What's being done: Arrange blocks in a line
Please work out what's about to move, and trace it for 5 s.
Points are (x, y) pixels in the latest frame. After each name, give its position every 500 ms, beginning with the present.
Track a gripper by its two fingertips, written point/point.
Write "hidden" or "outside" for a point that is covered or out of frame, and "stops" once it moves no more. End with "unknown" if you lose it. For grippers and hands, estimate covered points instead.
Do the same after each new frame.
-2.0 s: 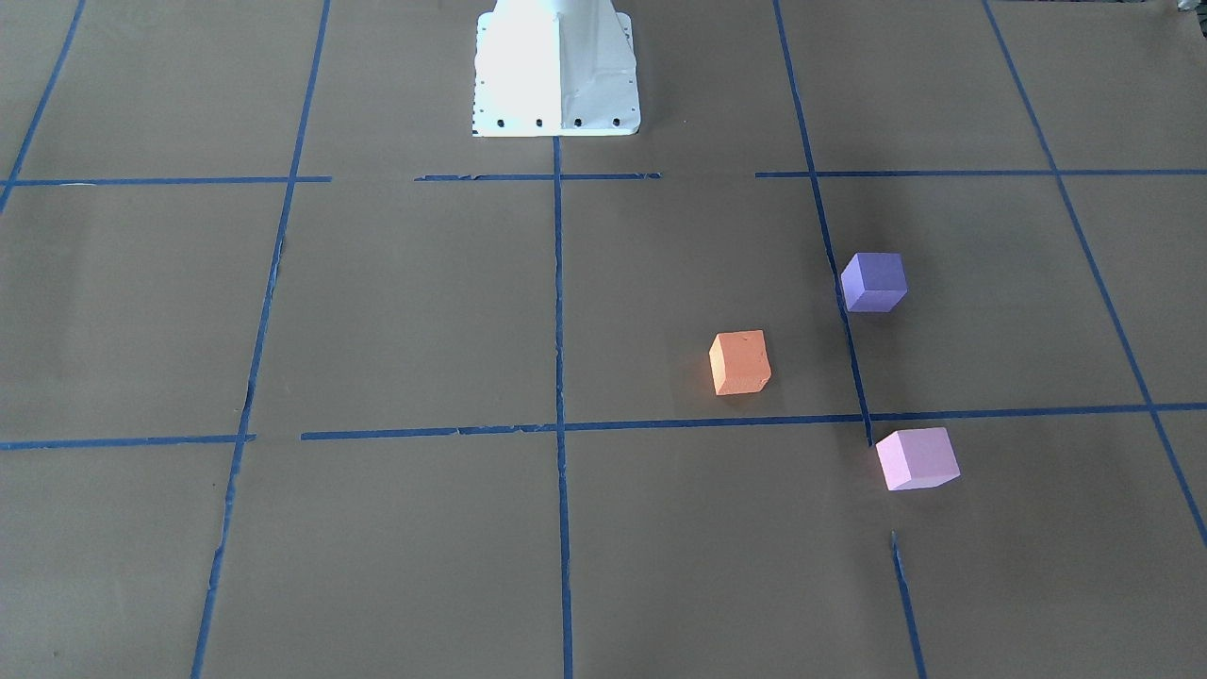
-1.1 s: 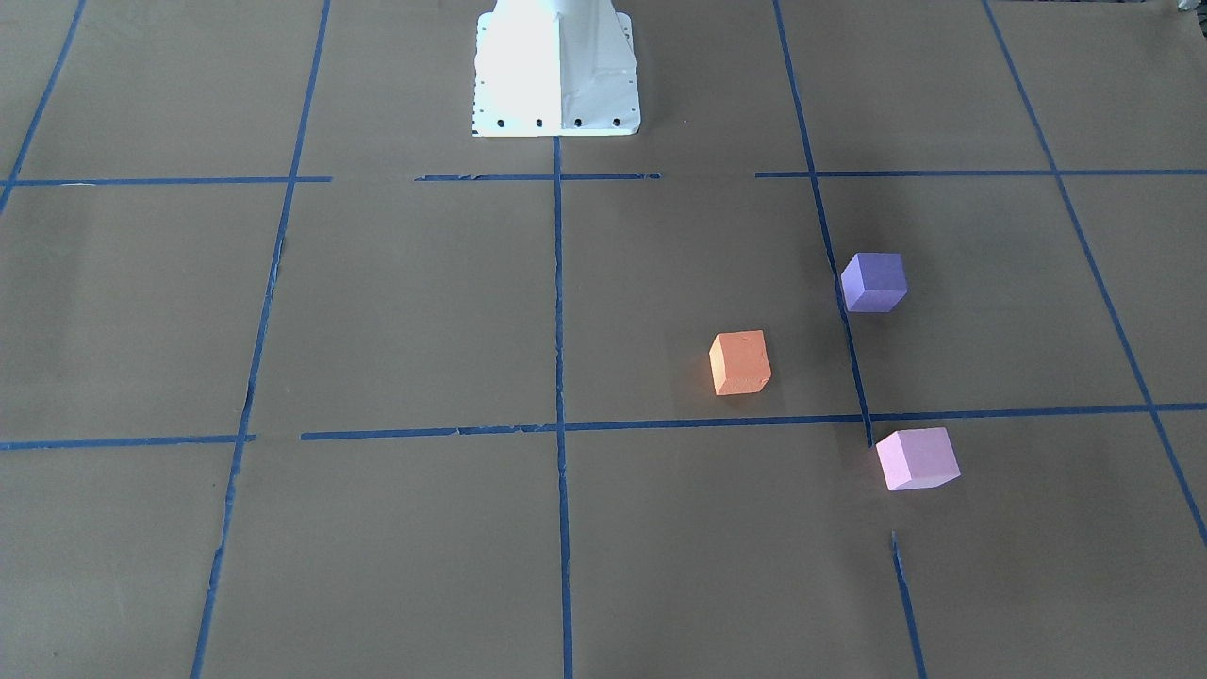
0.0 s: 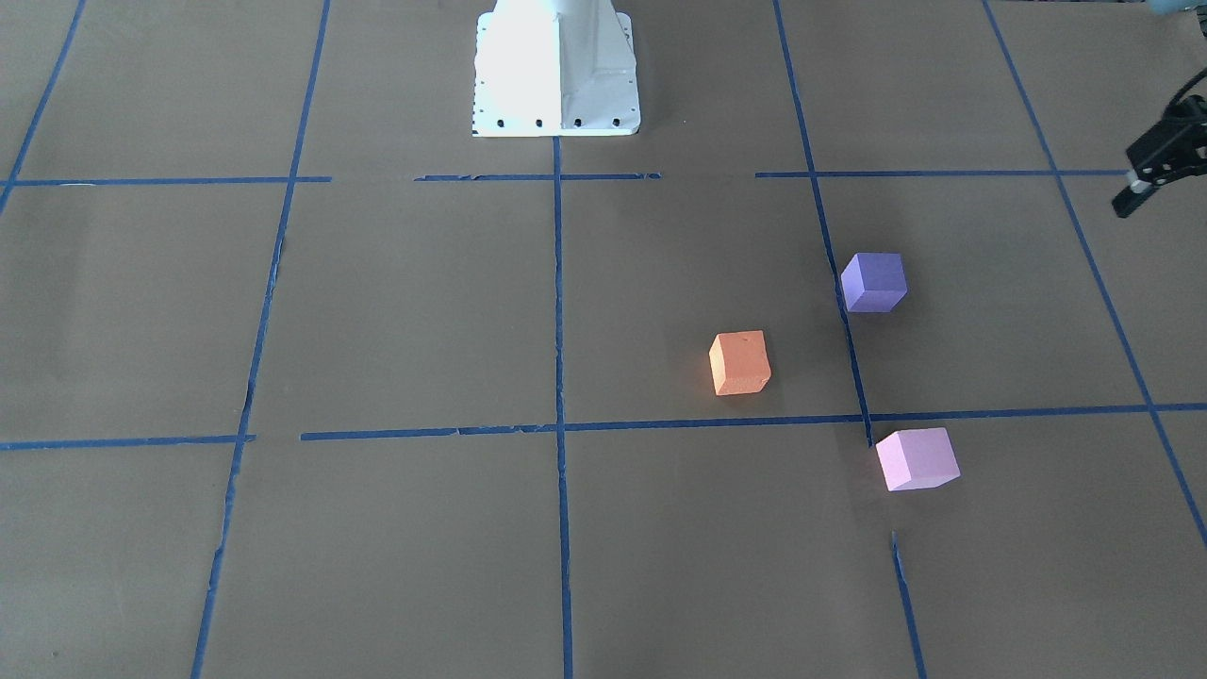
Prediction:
orange block: (739, 362) (739, 362) (739, 362) (739, 362) (739, 362) (739, 362) (741, 360) (769, 339) (797, 317) (827, 301) (870, 328)
robot's left gripper: (1114, 230)/(1029, 207) (868, 244)/(787, 233) (777, 293)/(702, 295) (765, 340)/(694, 343) (772, 367)/(702, 367) (775, 373)/(707, 372) (771, 370)/(704, 368) (751, 367)/(704, 366) (754, 321)/(716, 320) (855, 298)/(810, 296) (943, 319)/(899, 313)

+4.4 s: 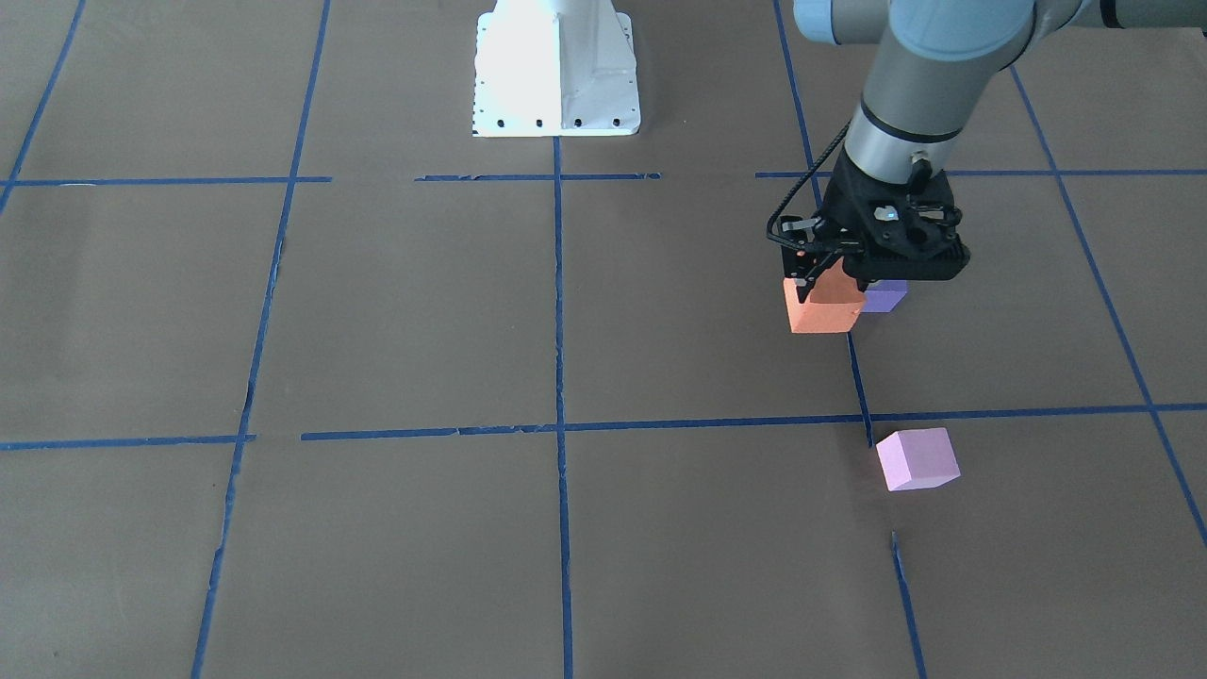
orange block: (822, 298) (865, 325) (908, 353) (927, 366) (895, 347) (880, 339) (874, 335) (868, 332) (876, 339) (889, 347) (894, 347)
robot's left gripper: (840, 296)/(795, 294) (941, 314)/(897, 308) (947, 369)/(907, 366) (947, 373)/(911, 373) (896, 349)/(863, 350) (876, 339)/(843, 339) (881, 339)/(848, 339) (878, 341)/(845, 340) (888, 348)/(854, 348) (900, 356)/(865, 355) (904, 355)/(869, 355)

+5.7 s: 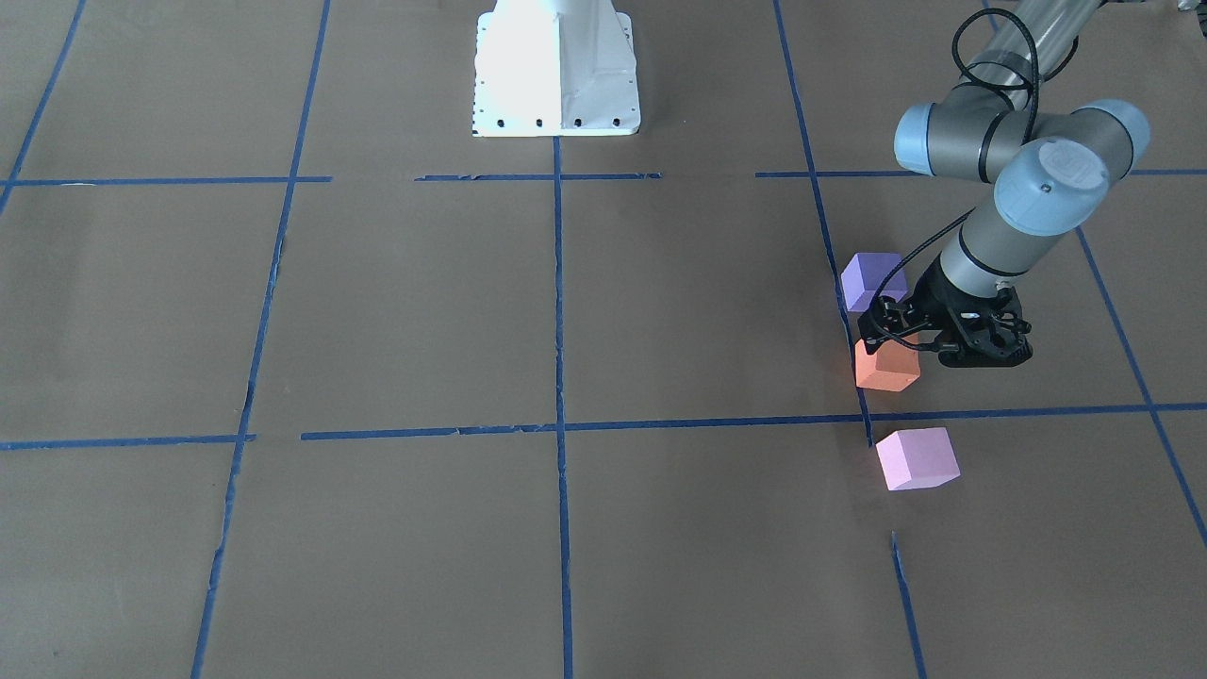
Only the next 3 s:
robot's left gripper: (925, 352)/(860, 351) (1009, 362)/(935, 358) outside/(1132, 334) outside/(1191, 299) outside outside outside

